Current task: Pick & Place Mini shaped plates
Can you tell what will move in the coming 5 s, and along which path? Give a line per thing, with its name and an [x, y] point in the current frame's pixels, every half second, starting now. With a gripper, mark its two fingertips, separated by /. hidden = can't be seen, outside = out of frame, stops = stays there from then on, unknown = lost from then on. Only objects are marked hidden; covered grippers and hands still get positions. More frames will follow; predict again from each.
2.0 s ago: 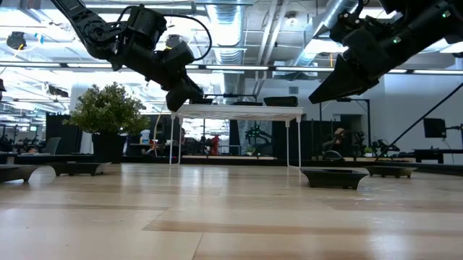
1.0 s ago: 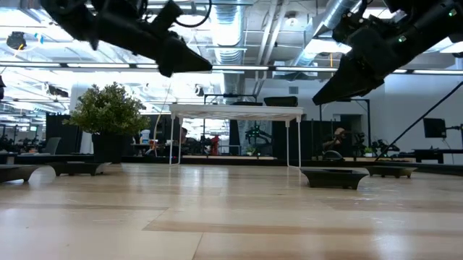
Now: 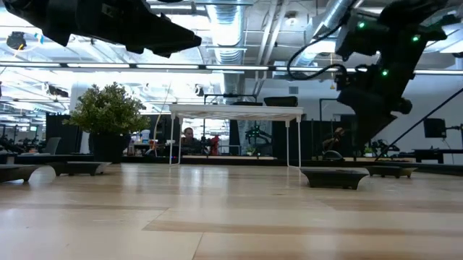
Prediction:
black rectangular mini plate: [391, 171] [391, 171] [391, 171] [391, 171] [391, 171] [392, 171] [395, 172] [398, 171] [386, 167] [366, 155] [313, 121]
robot's right gripper: [357, 143]/[358, 143] [364, 151]/[366, 151] [389, 157]/[391, 157] [377, 155]/[378, 155] [383, 160]/[385, 159] [390, 174]/[393, 169] [394, 173]/[395, 170] [394, 172]/[395, 171] [387, 166]/[387, 166] [358, 145]/[358, 145] [315, 114]/[315, 114]

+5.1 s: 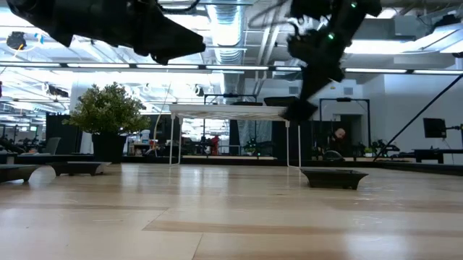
black rectangular mini plate: [299, 112] [257, 77] [253, 76] [226, 82] [218, 73] stops
robot's left gripper: [205, 63]/[202, 59] [205, 81]/[205, 77] [202, 55]/[201, 64] [203, 55]/[202, 68] [202, 73]/[198, 86] [206, 73]/[201, 86] [209, 66]/[204, 79] [209, 69]/[206, 76] [208, 75]/[207, 75] [209, 72]/[206, 78] [208, 80]/[204, 89]
robot's right gripper: [301, 104]/[301, 104] [262, 71]/[262, 71] [258, 72]/[258, 72] [234, 82]/[234, 82] [224, 74]/[224, 74] stops

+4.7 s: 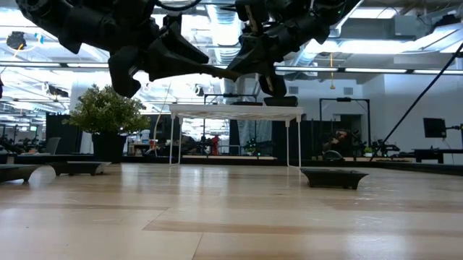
black rectangular mini plate: [220, 72] [220, 74] [220, 74] [220, 73] [220, 72] [221, 72] [223, 73] [224, 73] [224, 74] [216, 104] [193, 161]
robot's left gripper: [208, 76]/[204, 84] [208, 79]/[204, 87] [207, 82]/[206, 83] [209, 78]/[205, 83] [208, 75]/[203, 86] [222, 95]/[217, 107] [220, 86]/[217, 97] stops
robot's right gripper: [225, 74]/[225, 74] [225, 74]/[225, 74] [225, 74]/[225, 74] [225, 74]/[225, 74] [225, 74]/[225, 74] [226, 75]/[226, 75] [227, 76]/[227, 76] [227, 76]/[227, 77] [227, 76]/[227, 77] [225, 70]/[229, 83] [229, 75]/[234, 90]

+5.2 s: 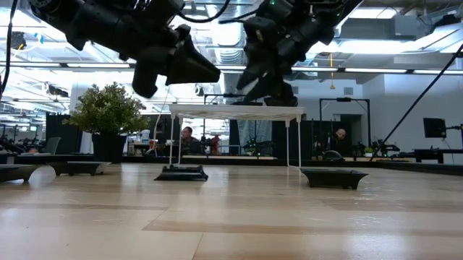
black rectangular mini plate: [181, 173] [181, 173] [181, 173] [182, 173] [187, 170] [193, 156] [200, 141] [207, 71] [207, 40] [207, 31] [207, 28]
robot's left gripper: [220, 89]/[219, 94] [202, 119]/[198, 118] [189, 136]/[183, 130] [193, 174]/[187, 178] [191, 193]/[184, 203] [200, 186]/[195, 192] [208, 166]/[203, 170] [212, 86]/[208, 77] [209, 63]/[202, 49] [209, 55]/[202, 37] [209, 54]/[202, 35]
robot's right gripper: [237, 87]/[242, 99] [253, 88]/[258, 94] [259, 67]/[263, 73] [258, 44]/[262, 53] [257, 44]/[262, 53] [258, 44]/[262, 53] [258, 44]/[262, 53] [261, 24]/[266, 23] [262, 22]/[264, 20] [240, 41]/[241, 33] [232, 39]/[234, 30]

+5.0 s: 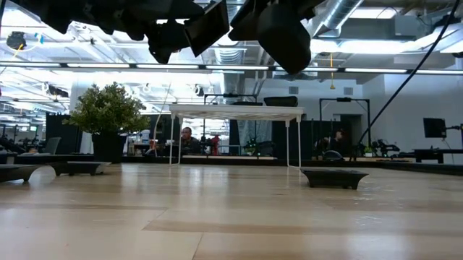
black rectangular mini plate: [207, 28] [207, 28] [207, 28] [218, 23] [229, 18] [232, 46] [236, 75] [240, 103] [241, 95] [244, 89] [249, 85]
robot's left gripper: [209, 54]/[202, 35] [209, 54]/[202, 36] [210, 53]/[203, 34] [210, 50]/[203, 31] [211, 47]/[201, 40] [211, 49]/[207, 55] [210, 61]/[205, 77] [229, 81]/[223, 99] stops
robot's right gripper: [232, 39]/[234, 30] [231, 32]/[233, 23] [221, 28]/[222, 23] [224, 25]/[224, 24] [241, 18]/[241, 18] [291, 96]/[291, 96] [246, 96]/[246, 96] [252, 115]/[252, 115] [254, 109]/[254, 109] [260, 101]/[260, 101] [266, 103]/[266, 103]

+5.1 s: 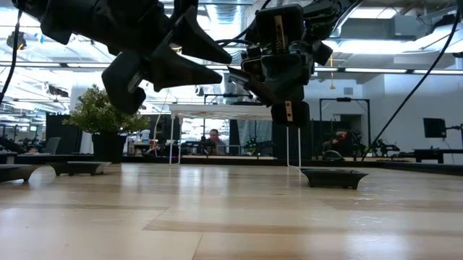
black rectangular mini plate: [250, 84] [251, 87] [245, 113] [243, 111] [241, 109] [239, 106] [239, 106] [239, 106] [237, 105] [234, 103] [233, 103]
robot's left gripper: [232, 80]/[223, 99] [235, 74]/[226, 98] [233, 86]/[226, 103] [231, 99]/[224, 115] [235, 108]/[227, 124] [236, 110]/[228, 126] [234, 115]/[231, 121] [233, 117]/[232, 119] [234, 117]/[233, 118] [233, 117]/[233, 118] [221, 94]/[221, 95]
robot's right gripper: [266, 103]/[266, 103] [267, 104]/[267, 104] [256, 124]/[256, 124] [257, 125]/[257, 125] [250, 117]/[250, 117] [249, 115]/[249, 115] [250, 115]/[250, 115] [250, 116]/[250, 116] [248, 113]/[251, 118] [245, 101]/[247, 107] [274, 89]/[277, 92]

